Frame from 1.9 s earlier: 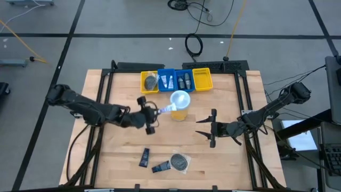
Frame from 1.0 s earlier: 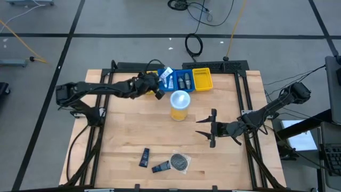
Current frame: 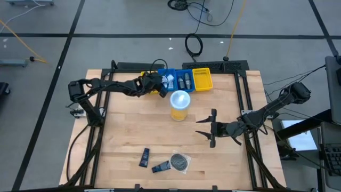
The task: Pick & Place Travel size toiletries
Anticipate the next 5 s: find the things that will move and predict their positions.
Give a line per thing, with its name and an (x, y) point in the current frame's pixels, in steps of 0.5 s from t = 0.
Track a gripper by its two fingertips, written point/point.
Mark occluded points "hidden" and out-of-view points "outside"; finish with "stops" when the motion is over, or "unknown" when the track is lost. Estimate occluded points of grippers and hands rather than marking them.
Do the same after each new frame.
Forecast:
robot's left gripper: (161, 80)/(164, 83) (160, 81)/(164, 86) (156, 100)/(159, 104) (153, 126)/(156, 130) (146, 141)/(149, 144) (145, 150)/(149, 152) (143, 148)/(149, 151) (144, 150)/(150, 153) (144, 152)/(147, 154) (149, 148)/(152, 151) (164, 138)/(166, 141)

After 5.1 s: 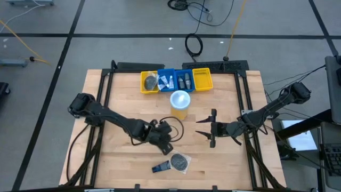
dark blue tube: hidden hidden hidden (187, 106) (189, 102) (190, 100) (190, 100) (190, 100) (194, 95) (199, 82) (202, 72)
robot's left gripper: (168, 135)/(170, 138) (182, 116)/(184, 121) (191, 110)/(193, 114) (193, 101)/(195, 105) (195, 95)/(198, 100) (196, 95)/(198, 99) (195, 94)/(198, 99) (194, 93)/(198, 100) (185, 90)/(191, 98) (175, 98)/(181, 105) (170, 106)/(176, 113)
robot's right gripper: (196, 131)/(196, 123) (195, 130)/(196, 122) (194, 124)/(196, 116) (192, 114)/(195, 106) (191, 108)/(194, 101) (188, 103)/(191, 98) (189, 101)/(190, 100) (189, 101)/(189, 101) (193, 98)/(193, 98) (200, 85)/(200, 85) (205, 77)/(205, 77)

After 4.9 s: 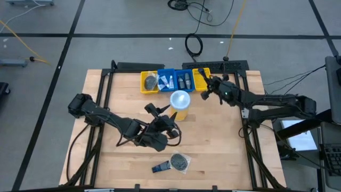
dark blue tube: (202, 73) (202, 70) (203, 71) (203, 76) (203, 81) stops
robot's left gripper: (171, 104)/(177, 111) (167, 111)/(172, 118) (166, 112)/(171, 118) (166, 112)/(171, 118) (167, 114)/(171, 121) (168, 120)/(171, 127) (161, 144)/(162, 153) (155, 162)/(157, 170) (153, 166)/(154, 173) (155, 166)/(156, 173) (152, 165)/(154, 173)
robot's right gripper: (204, 79)/(204, 79) (205, 77)/(205, 77) (206, 77)/(206, 77) (205, 78)/(206, 77) (200, 82)/(201, 80) (197, 96)/(197, 94) (196, 114)/(196, 111) stops

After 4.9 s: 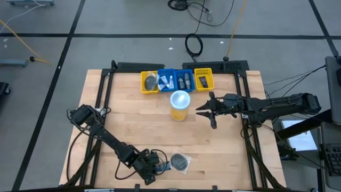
dark blue tube: (163, 167) (163, 167) (159, 159) (163, 145) (169, 127) (174, 118) (175, 115) (175, 115) stops
robot's left gripper: (152, 165)/(154, 173) (151, 167)/(152, 171) (151, 161)/(152, 165) (157, 147)/(158, 151) (162, 128)/(164, 132) (168, 118)/(169, 122) (169, 114)/(170, 118) stops
robot's right gripper: (196, 113)/(196, 110) (196, 113)/(196, 110) (196, 113)/(196, 110) (196, 113)/(196, 110) (195, 112)/(195, 109) (194, 112)/(194, 109) (189, 114)/(188, 111) (188, 114)/(187, 111) (182, 117)/(181, 115) stops

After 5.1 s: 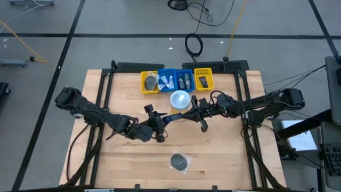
dark blue tube: (173, 117) (178, 110) (189, 92) (200, 74) (204, 76) (204, 76) (200, 81) stops
robot's left gripper: (168, 113)/(171, 120) (168, 113)/(171, 121) (168, 114)/(171, 121) (168, 114)/(171, 121) (168, 113)/(171, 120) (168, 113)/(171, 120) (168, 113)/(171, 120) (168, 116)/(171, 123) (167, 136)/(168, 144) (169, 143)/(170, 150) (172, 145)/(173, 151)
robot's right gripper: (181, 116)/(181, 116) (187, 110)/(187, 110) (197, 91)/(197, 91) (204, 77)/(204, 77) (206, 76)/(206, 76) (207, 76)/(207, 76) (206, 77)/(208, 75) (201, 82)/(203, 80) (198, 107)/(198, 104) (198, 127)/(198, 123) (198, 129)/(198, 126)

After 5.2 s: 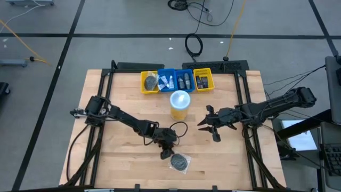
round soap in clear wrapper: (180, 162) (180, 162) (179, 161) (178, 152) (178, 138) (174, 126) (164, 110) (152, 90) (150, 83) (151, 81) (151, 81)
robot's left gripper: (173, 148)/(173, 154) (174, 151)/(174, 157) (174, 155)/(174, 156) (176, 150)/(176, 150) (175, 138)/(175, 138) (172, 127)/(172, 127) (161, 110)/(161, 110) (151, 89)/(151, 89) (148, 81)/(148, 81) (144, 75)/(144, 75) (142, 73)/(142, 73)

